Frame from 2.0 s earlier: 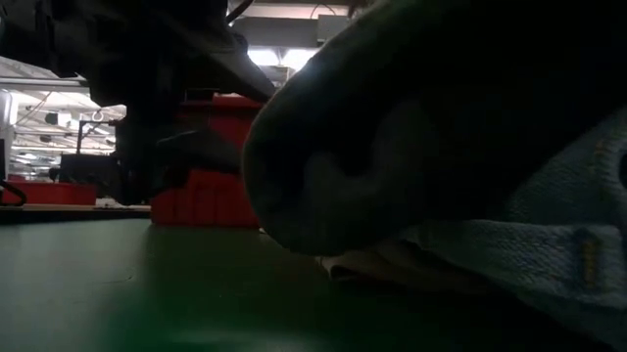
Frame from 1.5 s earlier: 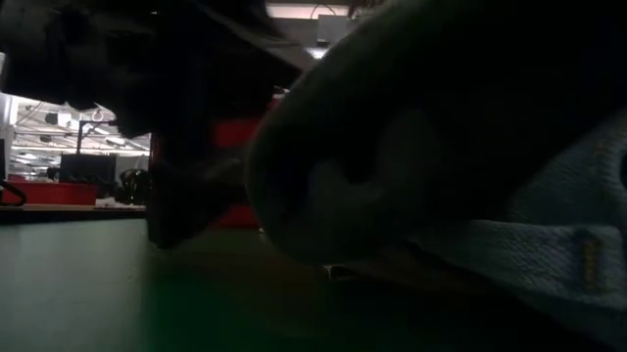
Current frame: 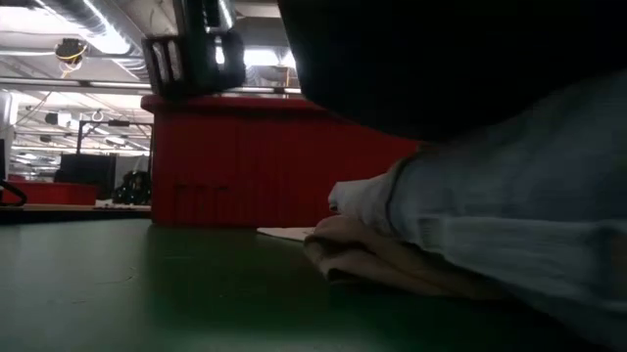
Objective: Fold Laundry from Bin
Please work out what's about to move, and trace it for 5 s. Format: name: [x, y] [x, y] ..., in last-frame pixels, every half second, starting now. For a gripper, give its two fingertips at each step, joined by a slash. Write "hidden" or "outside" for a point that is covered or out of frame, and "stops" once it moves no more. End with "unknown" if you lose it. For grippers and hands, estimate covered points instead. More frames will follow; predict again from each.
dark green garment: [456, 55] [449, 48] [421, 47] [421, 47] [421, 47] [421, 47] [420, 49] [417, 49] [411, 49] stops

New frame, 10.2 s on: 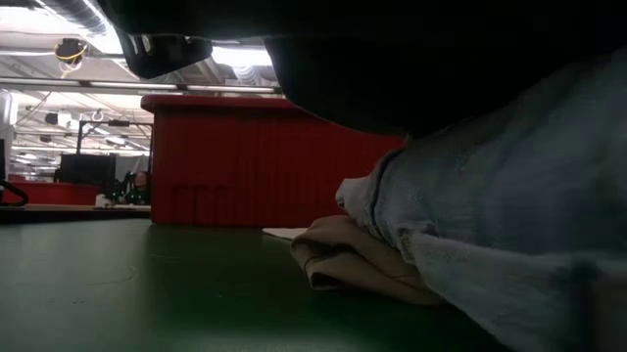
dark green garment: [406, 48] [409, 47] [409, 48] [409, 48] [409, 48] [409, 41] hidden hidden [519, 34] [511, 12] [513, 34]
light blue jeans: [521, 205] [527, 203] [527, 203] [527, 202] [527, 201] [527, 201] [527, 199] [527, 188] [527, 194] [527, 184] [527, 191]

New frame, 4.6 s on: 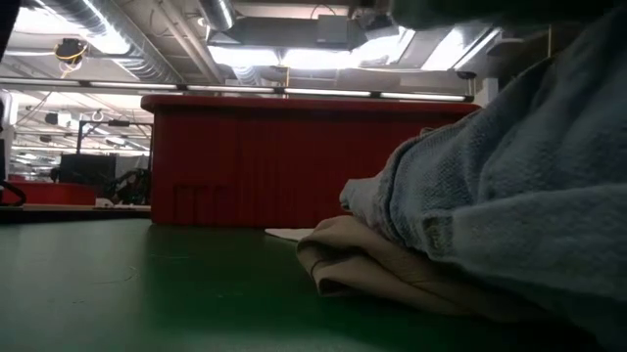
dark green garment: [509, 8] [514, 41] [505, 49] [502, 49] [500, 53] [500, 54] [500, 57] [502, 61] stops
light blue jeans: [527, 182] [527, 194] [525, 194] [525, 194] [525, 198] [525, 198] [525, 201] [524, 210] [523, 219] [523, 219] [523, 213]
black robot gripper: outside [490, 34]/[490, 39] [480, 54]/[480, 59] [475, 64]/[475, 68] [470, 54]/[468, 78] [470, 35]/[463, 69] [470, 24]/[460, 64] [470, 24]/[460, 64] [470, 24]/[460, 64] [474, 24]/[464, 64] [466, 63]/[454, 102]

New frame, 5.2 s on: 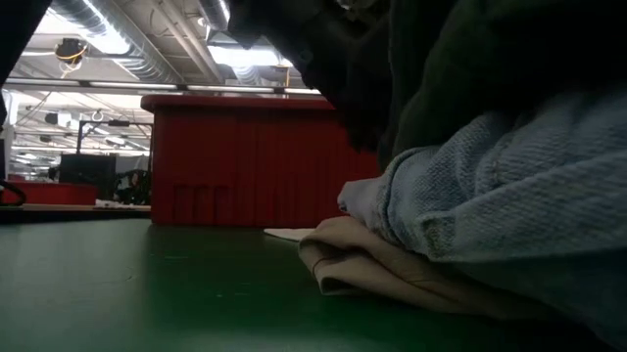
dark green garment: [502, 63] [502, 63] [502, 63] [505, 59] [504, 61] [504, 61] [504, 59] [504, 60] [504, 60] [514, 98] [519, 137]
light blue jeans: [523, 209] [523, 213] [523, 213] [523, 205] [523, 208] [523, 208] [523, 206] [523, 207] [523, 207] [519, 244] [521, 258]
black robot gripper: [460, 88]/[446, 127] [470, 49]/[460, 88] [470, 39]/[460, 78] [460, 78]/[446, 117] [460, 83]/[446, 122] [465, 64]/[451, 103] [463, 117]/[449, 156] [469, 89]/[454, 127] [490, 20]/[475, 54] [490, 68]/[470, 93] [495, 112]/[470, 127]

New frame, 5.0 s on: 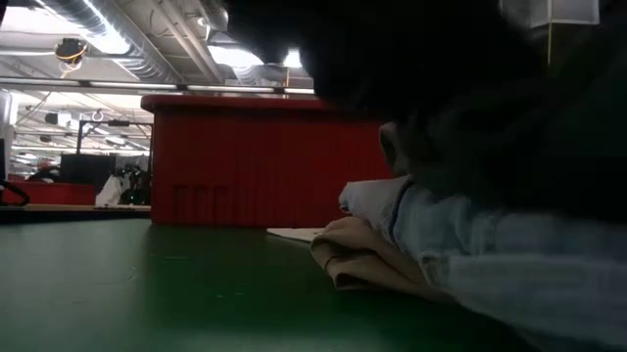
dark green garment: [519, 137] [514, 90] stops
light blue jeans: [521, 258] [517, 237] stops
black robot gripper: [495, 112]/[470, 127] outside outside outside outside [310, 88]/[292, 84] [300, 144]/[272, 144] [285, 181]/[251, 181] [267, 201]/[237, 201] [259, 203]/[246, 203] [255, 203]/[250, 203]

